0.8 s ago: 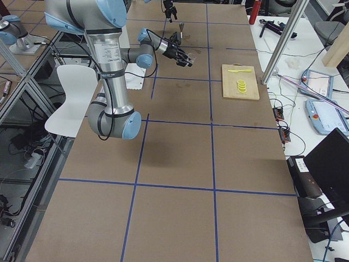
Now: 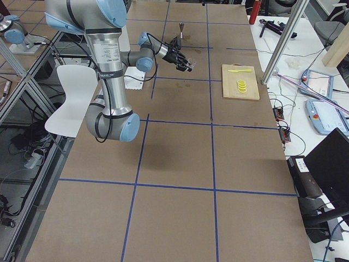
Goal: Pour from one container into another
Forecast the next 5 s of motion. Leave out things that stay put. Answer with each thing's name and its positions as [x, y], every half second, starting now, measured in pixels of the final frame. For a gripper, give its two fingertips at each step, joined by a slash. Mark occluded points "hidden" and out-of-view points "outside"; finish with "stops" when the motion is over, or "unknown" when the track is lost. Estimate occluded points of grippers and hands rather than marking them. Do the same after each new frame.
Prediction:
small clear glass cup: [191, 63] [190, 77] [188, 91] [186, 105] [183, 119] [182, 120] stops
robot's left gripper: [206, 3]/[202, 10] outside/[210, 4] outside/[206, 1] outside/[201, 2] outside/[201, 4] stops
robot's right gripper: [191, 66]/[191, 71] [191, 80]/[191, 85] [190, 97]/[190, 103] [186, 114]/[186, 120] [185, 118]/[185, 125] [184, 119]/[184, 126] [182, 119]/[183, 128] [178, 117]/[179, 129] [167, 116]/[169, 128] [166, 120]/[168, 133] [179, 122]/[182, 135]

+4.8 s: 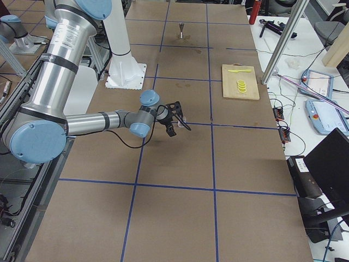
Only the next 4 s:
robot's left gripper: [203, 1]/[201, 5] [203, 1]/[201, 6] [201, 3]/[198, 7] outside/[195, 3] outside/[194, 2] stops
robot's right gripper: [172, 122]/[175, 135] [191, 120]/[195, 134] [202, 123]/[206, 139] [198, 138]/[201, 156] [194, 149]/[198, 167] stops

